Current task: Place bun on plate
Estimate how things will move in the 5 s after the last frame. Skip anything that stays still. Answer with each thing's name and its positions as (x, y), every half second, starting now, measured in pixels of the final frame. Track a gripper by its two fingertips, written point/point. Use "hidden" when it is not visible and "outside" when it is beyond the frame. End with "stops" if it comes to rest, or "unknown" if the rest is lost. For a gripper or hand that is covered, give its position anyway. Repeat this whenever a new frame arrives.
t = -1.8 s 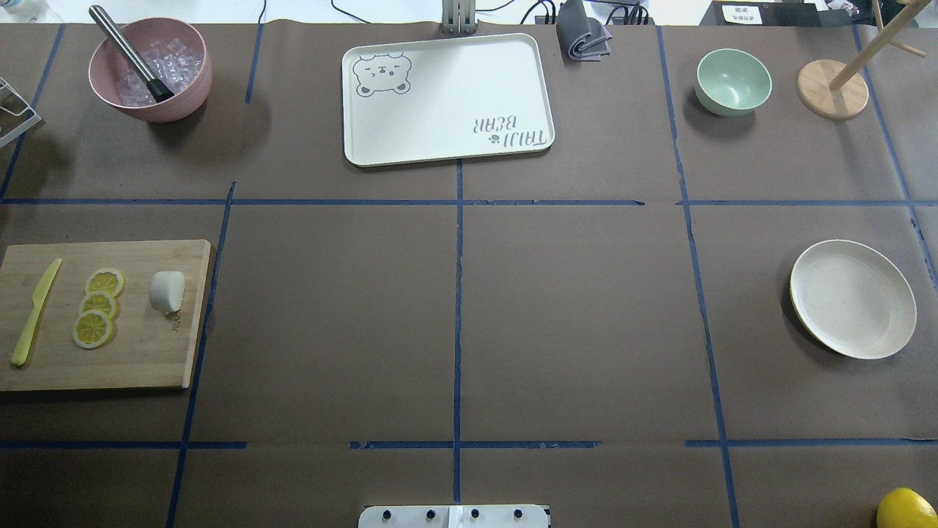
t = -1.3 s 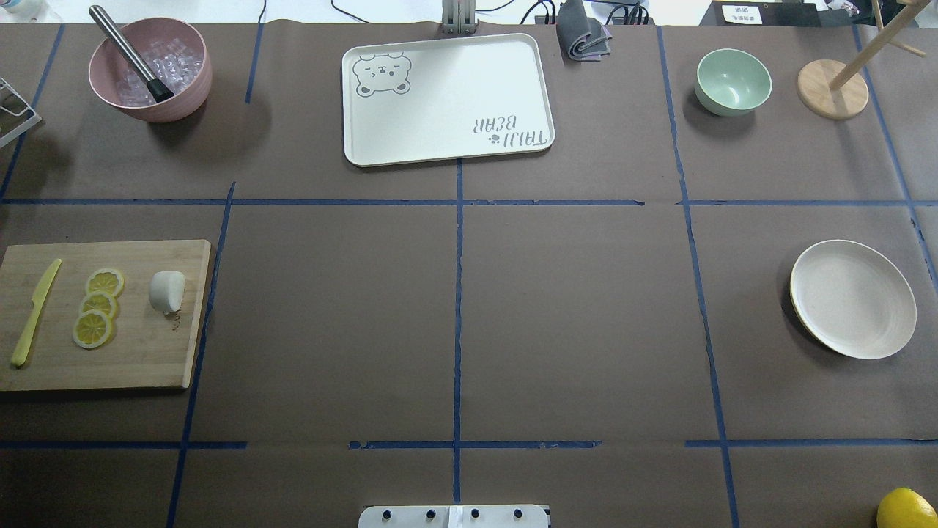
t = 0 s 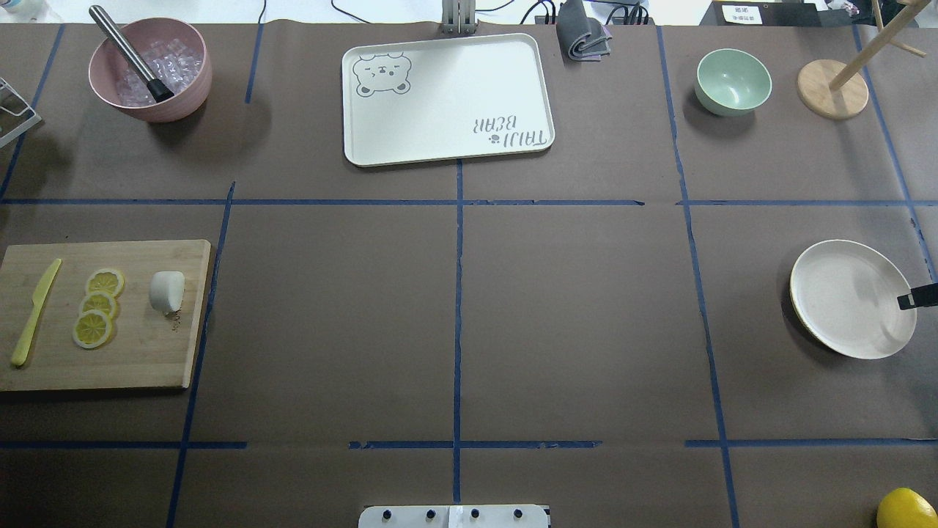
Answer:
round white plate: (853, 299) (853, 299) (839, 305) (784, 289) (694, 269) (550, 259) (460, 265) (449, 271) stops
robot's right gripper: (902, 302)/outside (883, 310)/(924, 305) (885, 302)/(893, 301) (865, 288)/(868, 288) (746, 268)/(749, 269) (599, 264)/(601, 265) (507, 277)/(511, 278) (499, 275)/(533, 284) (604, 239)/(660, 240) (809, 242)/(866, 219) outside

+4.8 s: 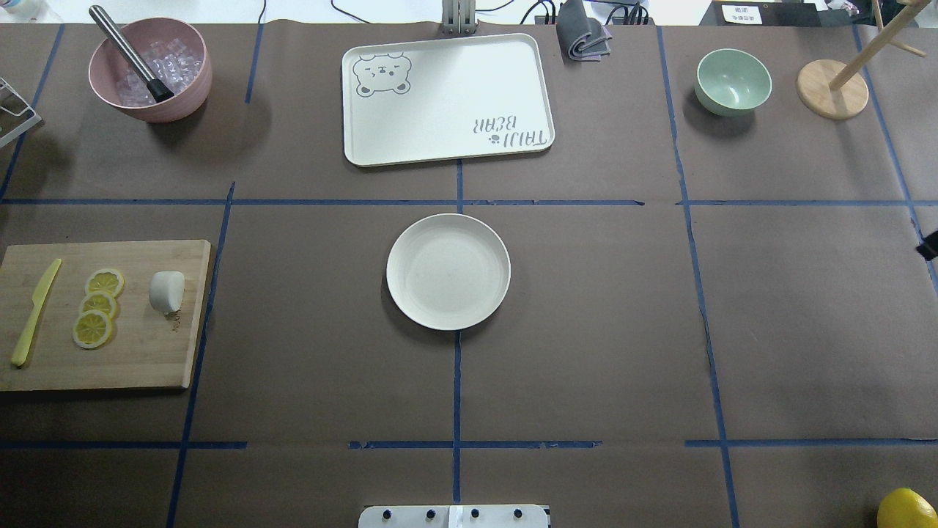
white steamed bun: (167, 290) (167, 290) (167, 290) (167, 290) (167, 290) (168, 291) (178, 290) (215, 282) (304, 280) (394, 278) (466, 276)
robot's left gripper: outside outside outside (41, 240)/(97, 243) (121, 278)/(177, 278) (146, 289)/(198, 290) (174, 293)/(192, 294) (214, 275)/(229, 275) (342, 274)/(358, 272) (441, 272)/(454, 269) (448, 279)/(483, 271)
robot's right gripper: (922, 254)/outside outside outside stops

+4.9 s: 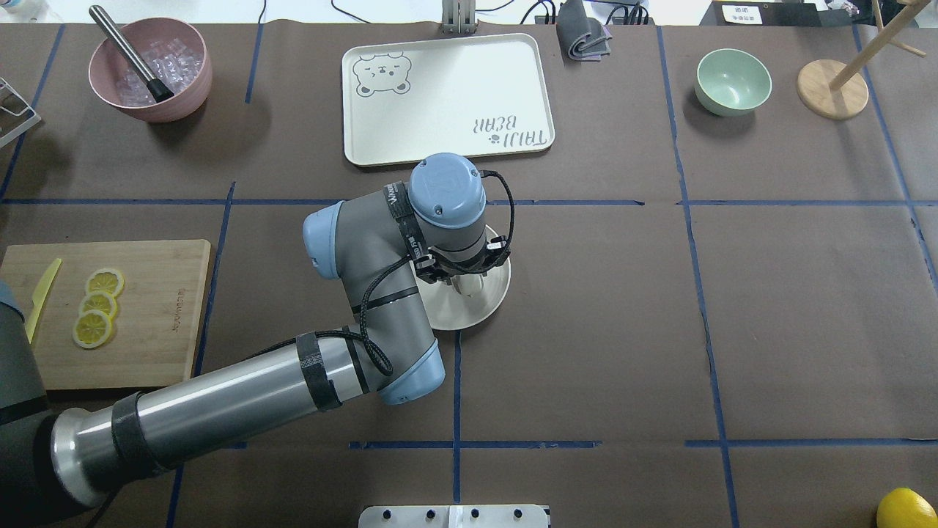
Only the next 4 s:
robot's left gripper: (451, 278)/(481, 271) (436, 270)/(489, 259) (336, 270)/(392, 275) (146, 263)/(196, 284) outside outside outside outside outside

